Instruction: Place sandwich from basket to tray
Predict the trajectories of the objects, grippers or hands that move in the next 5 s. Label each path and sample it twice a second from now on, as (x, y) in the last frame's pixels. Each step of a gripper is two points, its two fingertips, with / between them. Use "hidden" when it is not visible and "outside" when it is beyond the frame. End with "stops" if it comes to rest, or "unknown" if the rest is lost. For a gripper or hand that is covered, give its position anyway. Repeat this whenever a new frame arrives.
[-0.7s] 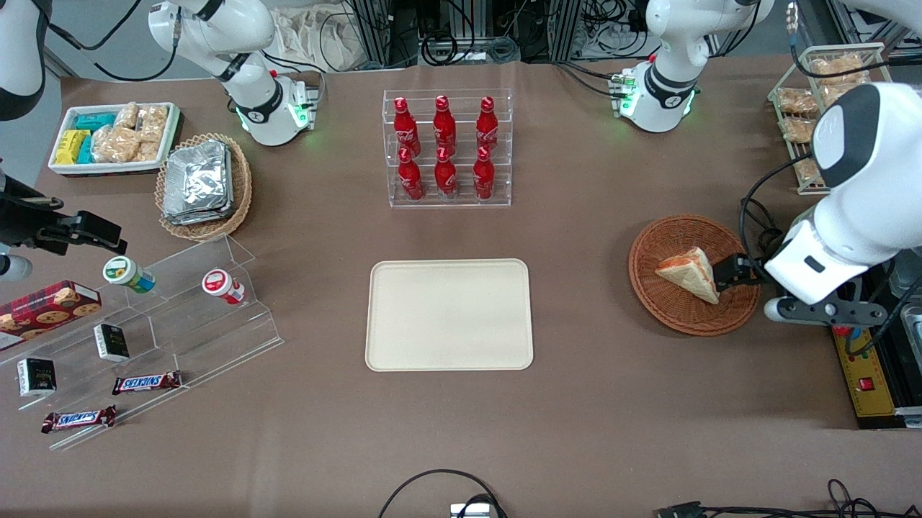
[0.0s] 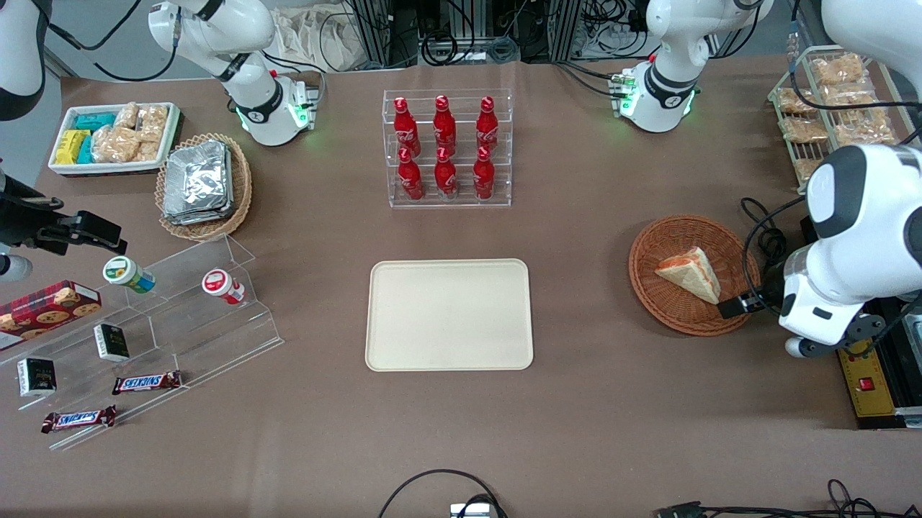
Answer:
wrapped triangular sandwich: (690, 273) (690, 273) (690, 273) (690, 273) (693, 275) (707, 274) (700, 281) (683, 290) (570, 303) (512, 312) (501, 313)
gripper: (724, 311)/(769, 294) (704, 308)/(728, 280) (693, 279)/(715, 251) (685, 275)/(706, 248) (688, 277)/(698, 263) (701, 273)/(711, 263) (722, 284)/(729, 278) (680, 281)/(689, 278) (557, 292)/(566, 292) (510, 304)/(518, 306) (502, 301)/(511, 302)

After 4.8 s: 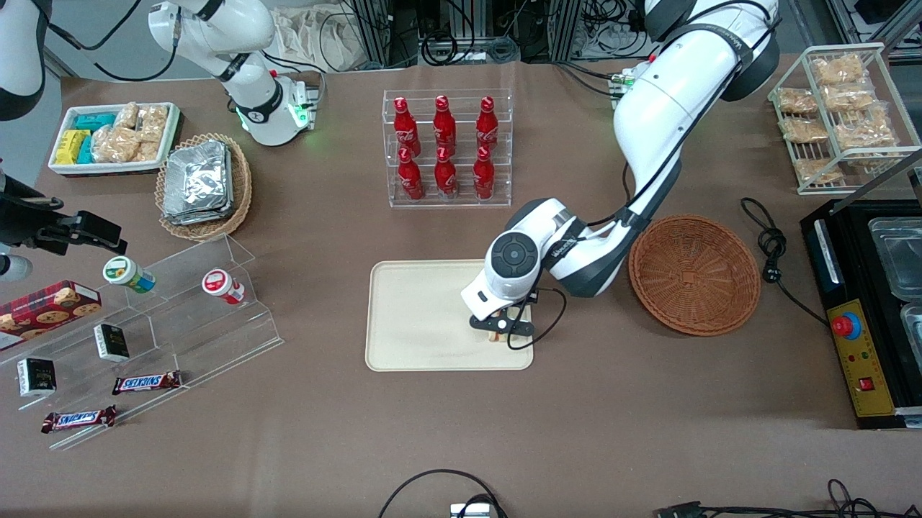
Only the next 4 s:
gripper: (500, 300)/(508, 301) (505, 304)/(521, 305) (496, 307)/(536, 310) (557, 302)/(602, 306) (655, 268)/(704, 277) (741, 277)/(796, 287) stops

